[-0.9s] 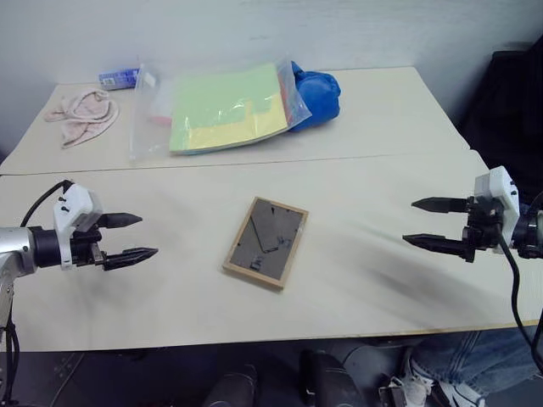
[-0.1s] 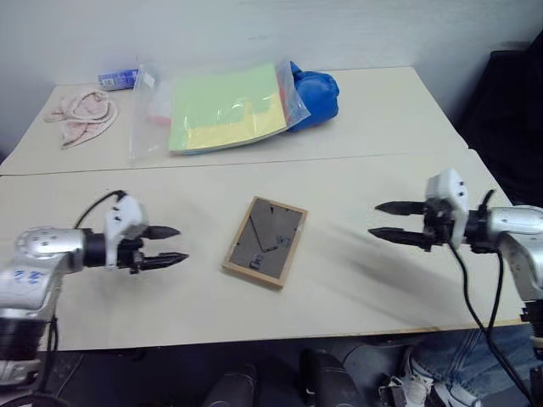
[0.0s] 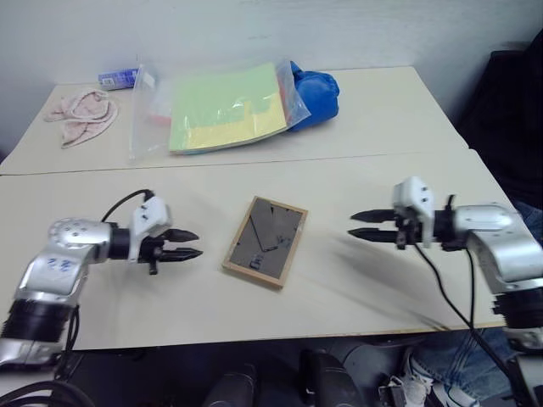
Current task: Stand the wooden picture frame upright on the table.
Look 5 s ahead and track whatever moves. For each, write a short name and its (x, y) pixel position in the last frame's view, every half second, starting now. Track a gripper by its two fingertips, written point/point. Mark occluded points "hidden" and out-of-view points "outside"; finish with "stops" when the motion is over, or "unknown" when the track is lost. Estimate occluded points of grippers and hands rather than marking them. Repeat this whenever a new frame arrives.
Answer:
wooden picture frame: (266, 242) (272, 243) (278, 244) (283, 244) (273, 237) (270, 222) (274, 212) (273, 210) (273, 208) (266, 208) (277, 183)
left gripper: (199, 237)/(203, 253) (212, 250)/(215, 258) (225, 263)/(228, 263) (260, 261)/(267, 258) (272, 265)/(279, 262) (270, 255)/(276, 252) (268, 247)/(274, 244) (267, 246)/(273, 243) (268, 244)/(274, 242) (250, 241)/(256, 236) (163, 193)/(191, 226)
right gripper: (350, 217)/(347, 232) (339, 231)/(337, 240) (328, 245)/(328, 248) (316, 250)/(316, 252) (312, 251)/(312, 253) (296, 203)/(289, 228) (280, 192)/(268, 236) (291, 177)/(284, 218) (294, 166)/(294, 196) (279, 187)/(281, 198) (291, 198)/(284, 213)

